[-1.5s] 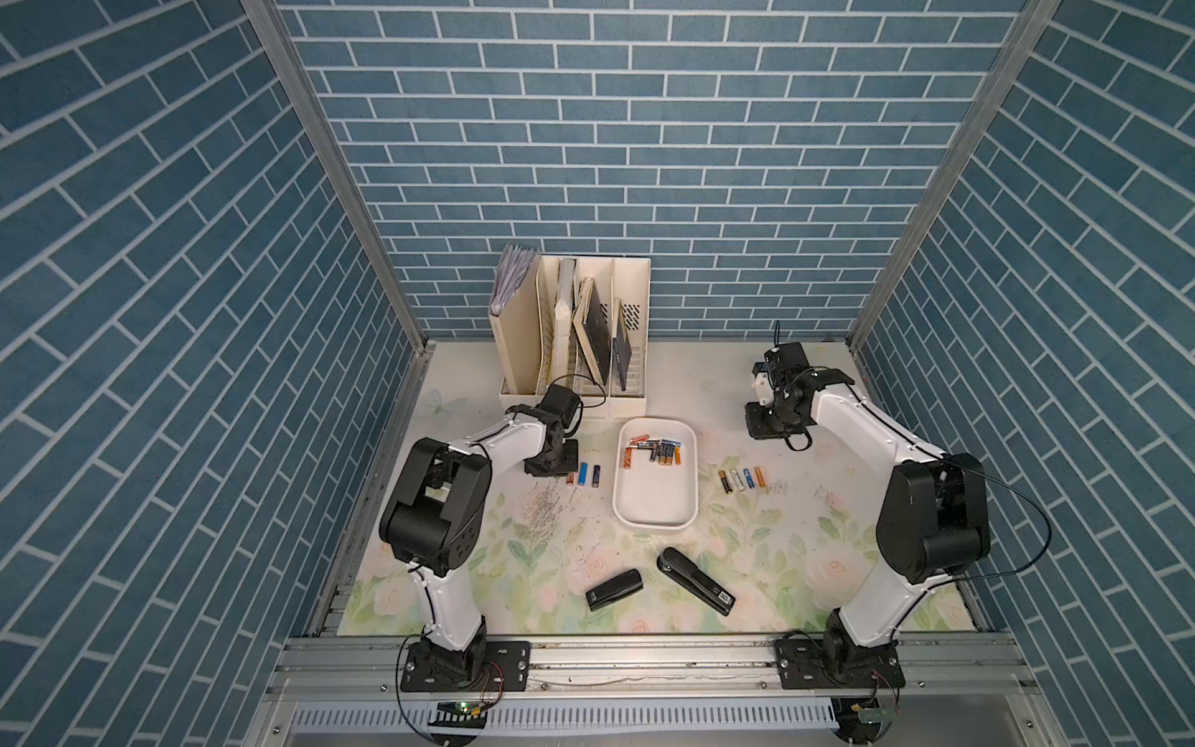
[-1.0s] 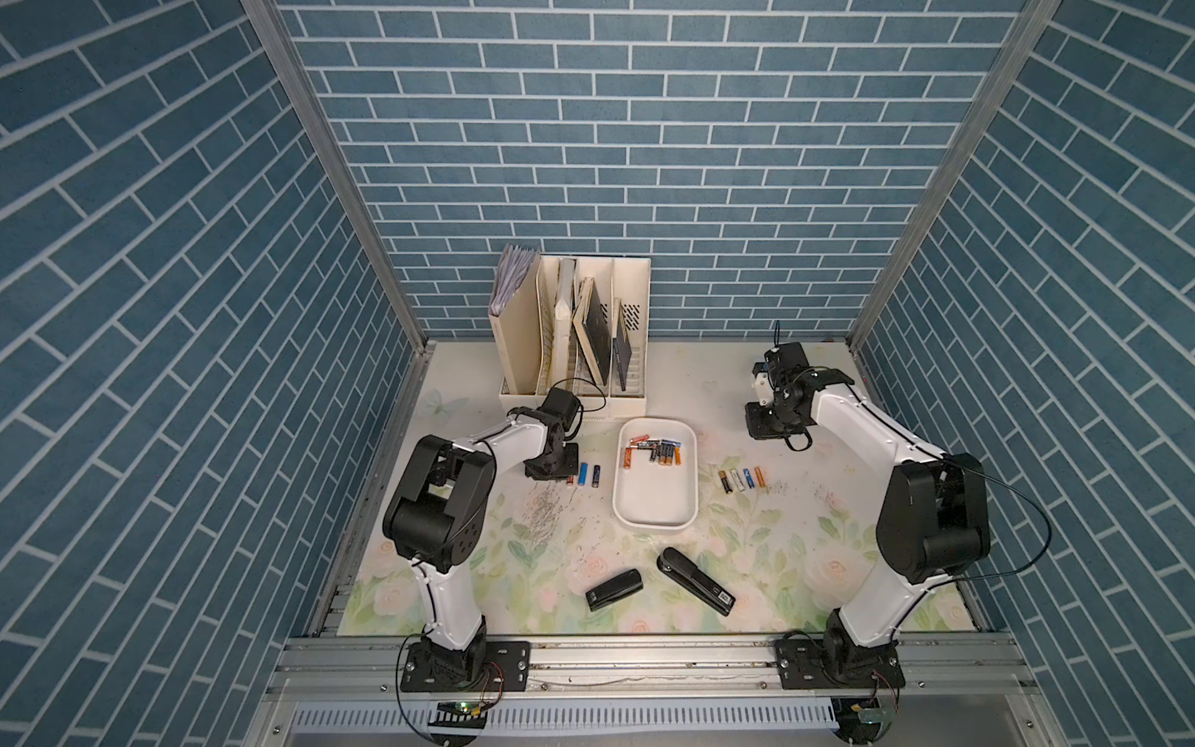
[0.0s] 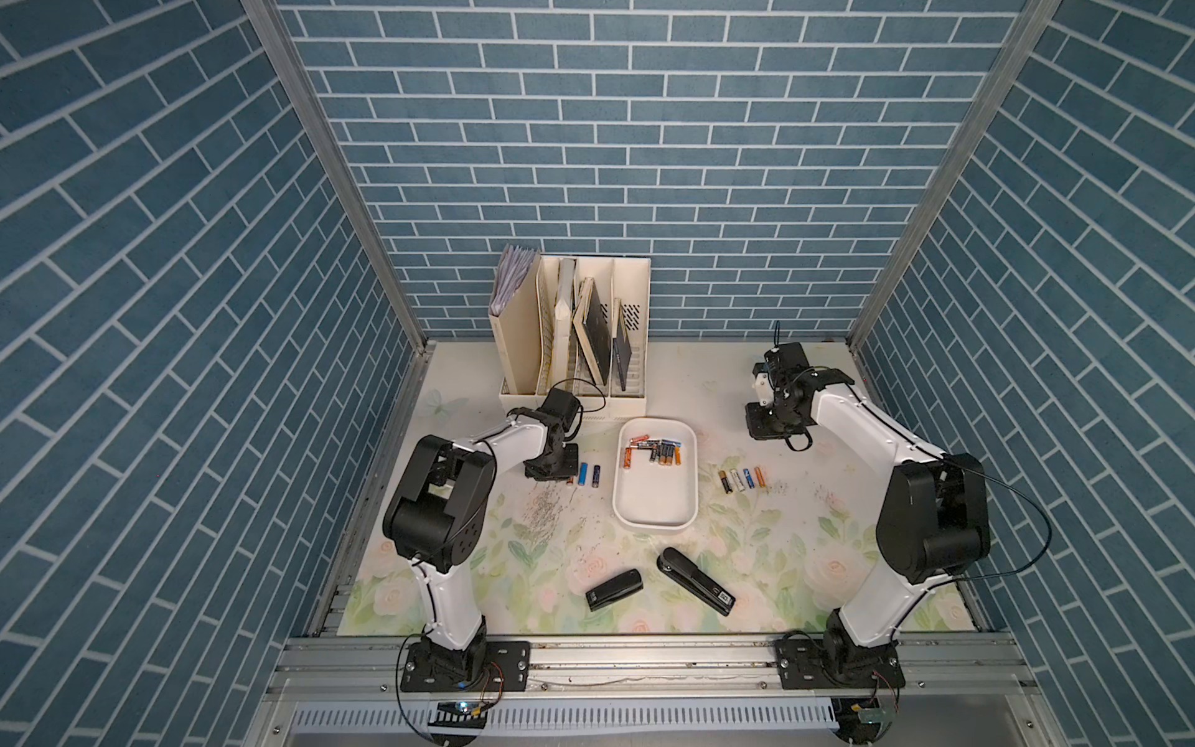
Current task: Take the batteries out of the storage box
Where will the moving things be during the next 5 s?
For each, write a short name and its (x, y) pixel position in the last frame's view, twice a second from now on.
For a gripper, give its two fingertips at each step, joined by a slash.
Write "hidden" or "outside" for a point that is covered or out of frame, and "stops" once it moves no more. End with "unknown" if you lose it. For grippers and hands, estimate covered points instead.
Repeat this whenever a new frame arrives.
robot's left gripper: (554, 475)/(564, 475) (555, 460)/(566, 459) (559, 450)/(570, 449) (561, 456)/(572, 455) stops
robot's right gripper: (751, 432)/(760, 432) (725, 418)/(733, 417) (645, 440)/(653, 439) (630, 459)/(638, 458) (624, 459)/(631, 458) (630, 458)/(638, 457) (637, 460)/(643, 458) (637, 458)/(643, 456) (680, 446)/(686, 445) (757, 472)/(764, 472) (772, 476)/(779, 476)

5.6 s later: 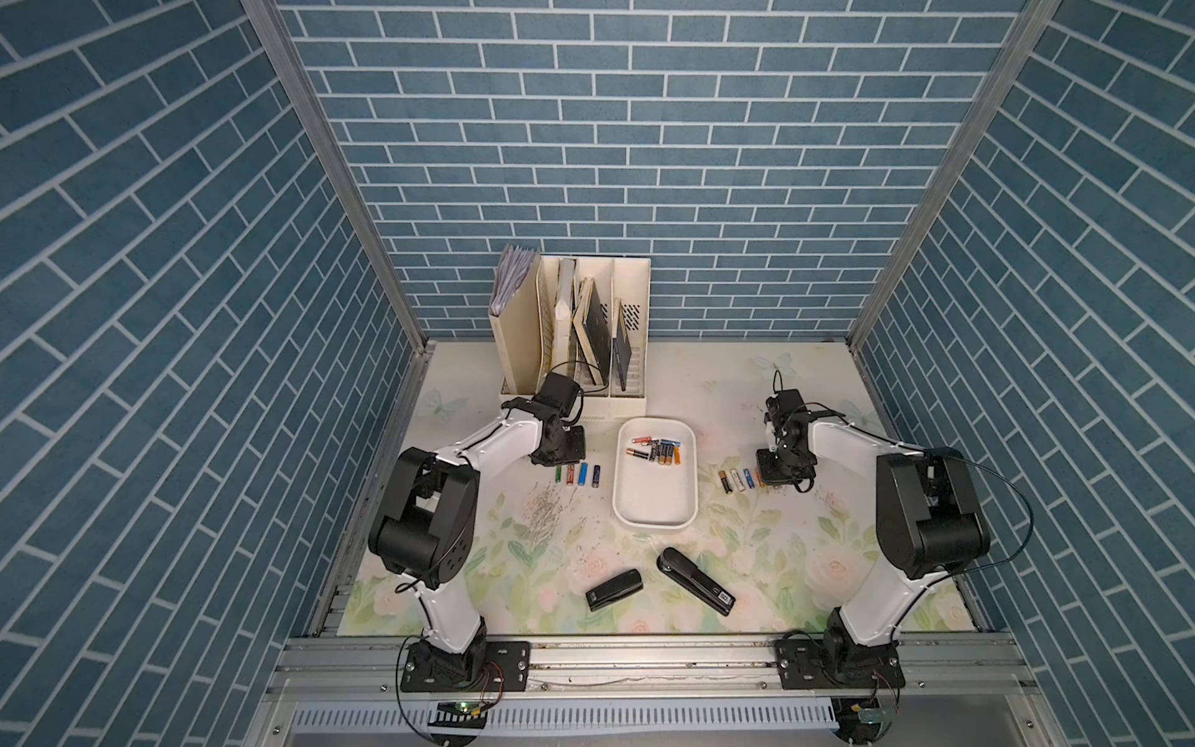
robot's left gripper: (566, 458)/(577, 456) (566, 458)/(577, 456) (566, 458)/(577, 457) (565, 456)/(576, 455) (583, 425)/(597, 425) (628, 439)/(650, 440) (631, 451)/(662, 452) (636, 445)/(664, 445) (641, 446)/(659, 446) stops
robot's right gripper: (771, 481)/(777, 480) (770, 481)/(777, 480) (769, 481)/(778, 480) (768, 471)/(778, 470) (765, 438)/(775, 437) (748, 428)/(758, 427) stops

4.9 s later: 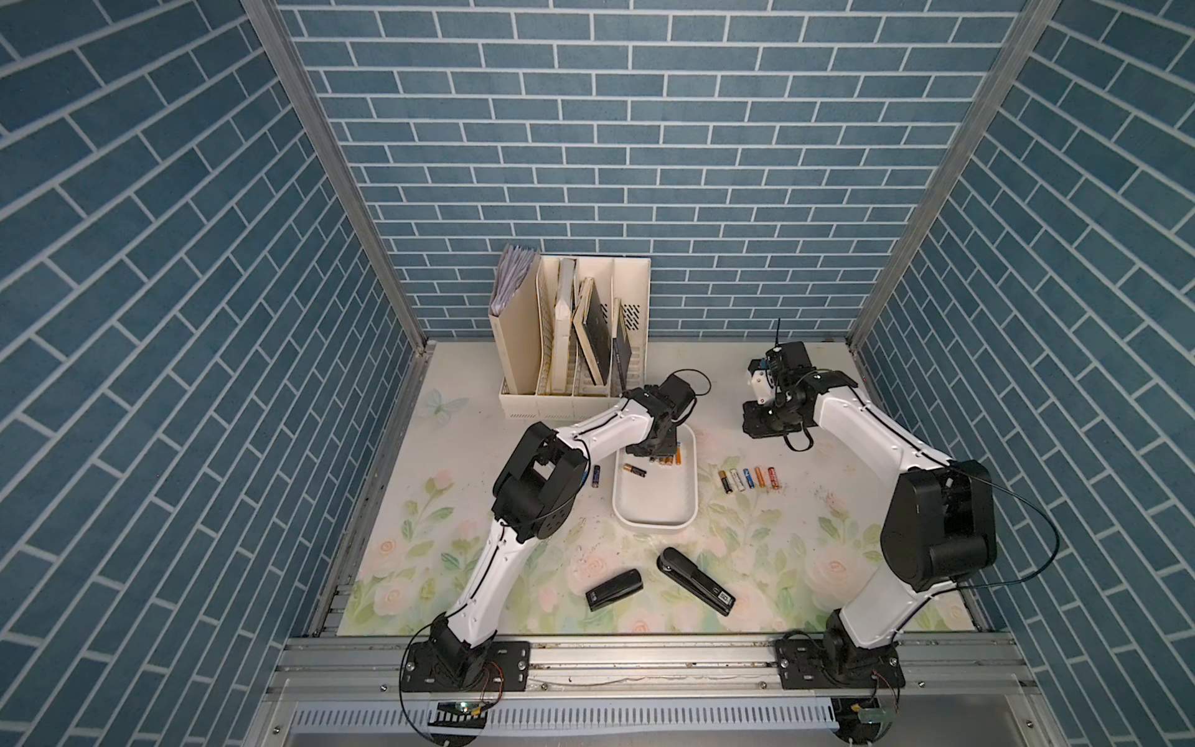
robot's left gripper: (646, 448)/(656, 448) (645, 452)/(654, 452) (646, 452)/(653, 453) (650, 446)/(657, 446) (645, 438)/(653, 438) (629, 432)/(636, 432) (632, 438)/(647, 438) (629, 463)/(656, 463) (637, 462)/(655, 463) stops

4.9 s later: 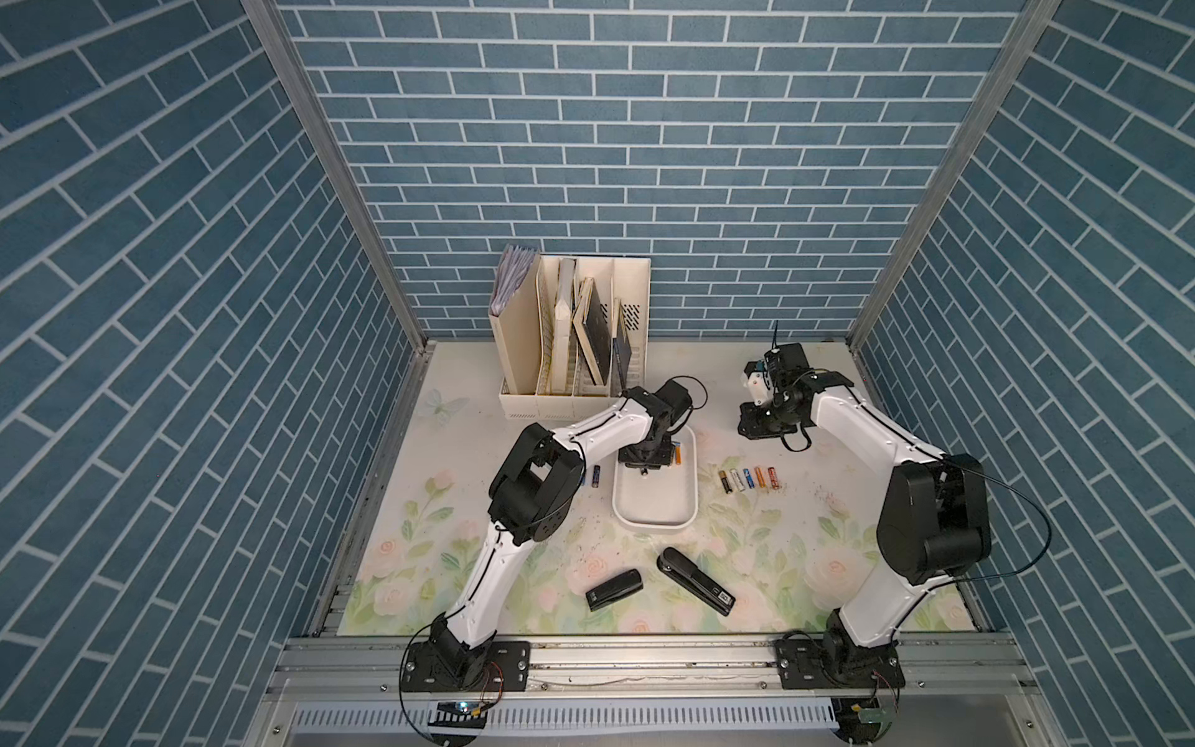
black and copper battery: (642, 467) (640, 467) (640, 465) hidden hidden hidden (543, 472) stops
robot's left gripper: (638, 464)/(648, 465) (635, 468)/(646, 469) (639, 467)/(646, 467) (628, 447)/(635, 447) (575, 451)/(582, 450) (542, 467)/(550, 466) (541, 474)/(548, 474) (541, 473)/(550, 473) (538, 473)/(553, 473) (558, 440)/(583, 432) (565, 437)/(589, 427)
robot's right gripper: (740, 431)/(749, 430) (741, 432)/(750, 431) (742, 430)/(751, 430) (742, 428)/(751, 427) (742, 428)/(751, 427) (743, 429)/(753, 428) (745, 430)/(755, 429) (746, 431)/(755, 430) (746, 430)/(755, 430) (744, 437)/(753, 436) (713, 435)/(722, 434)

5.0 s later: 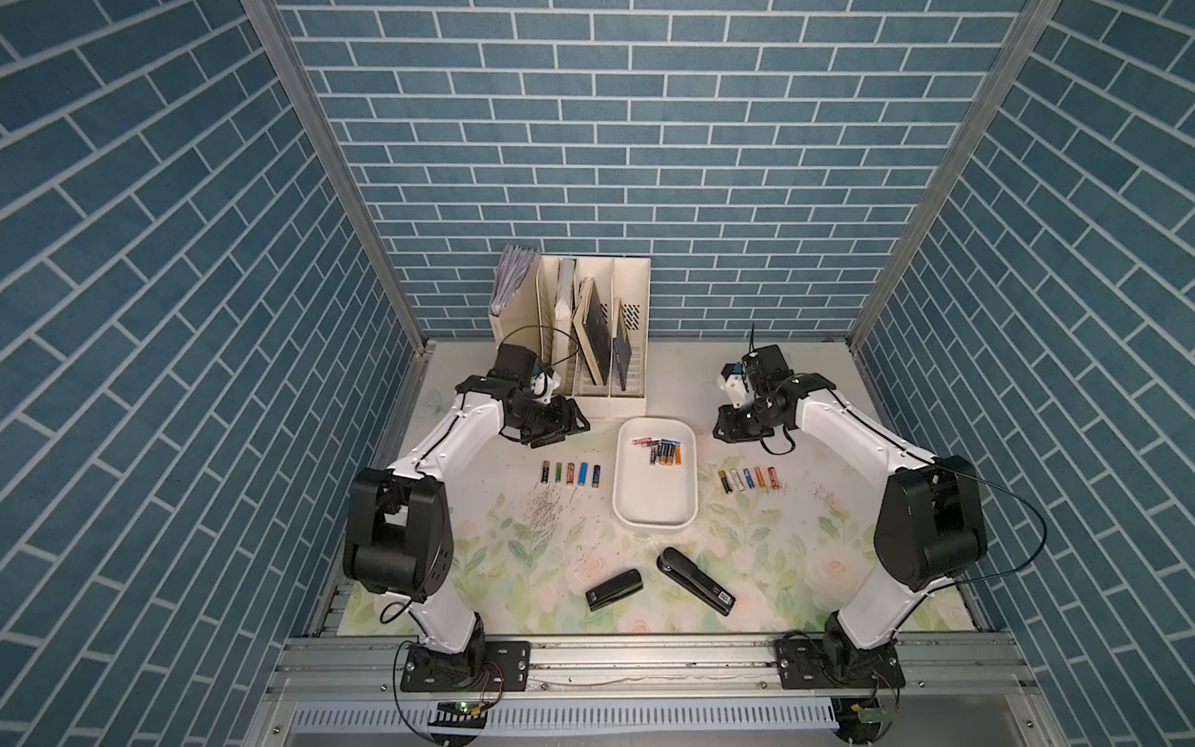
robot's left gripper: (565, 437)/(589, 427) (565, 439)/(589, 429) (564, 447)/(588, 437) (563, 451)/(587, 441) (563, 452)/(586, 442) (563, 452)/(586, 442) (562, 453)/(586, 443) (555, 455)/(579, 446) stops
robot's right gripper: (713, 435)/(722, 434) (662, 441)/(671, 439) (647, 447)/(657, 445) (645, 452)/(654, 450) (643, 455)/(651, 452) (646, 455)/(654, 453) (646, 461)/(652, 460) (647, 461)/(650, 460) (646, 458)/(649, 458) (681, 431)/(684, 431) (771, 470)/(775, 470)

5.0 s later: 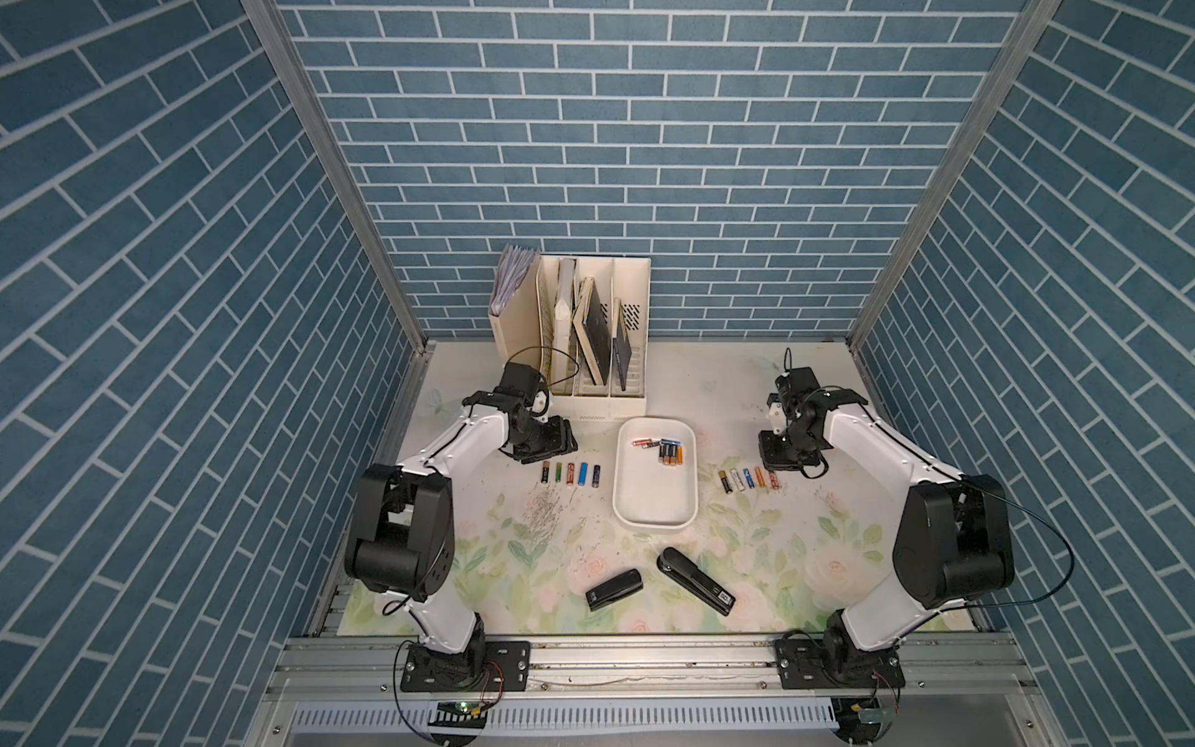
robot's left gripper: (552, 454)/(577, 448) (553, 458)/(578, 452) (553, 459)/(578, 452) (554, 459)/(578, 452) (553, 460)/(578, 454) (553, 461)/(578, 454) (564, 439)/(591, 435) (627, 435)/(654, 437) (651, 450)/(672, 453) stops
robot's right gripper: (767, 467)/(771, 467) (788, 479)/(792, 480) (785, 478)/(788, 478) (784, 480)/(788, 480) (783, 481)/(789, 481) (782, 479)/(790, 479) (784, 449)/(792, 449) (761, 439)/(769, 439) (747, 441)/(755, 440) stops

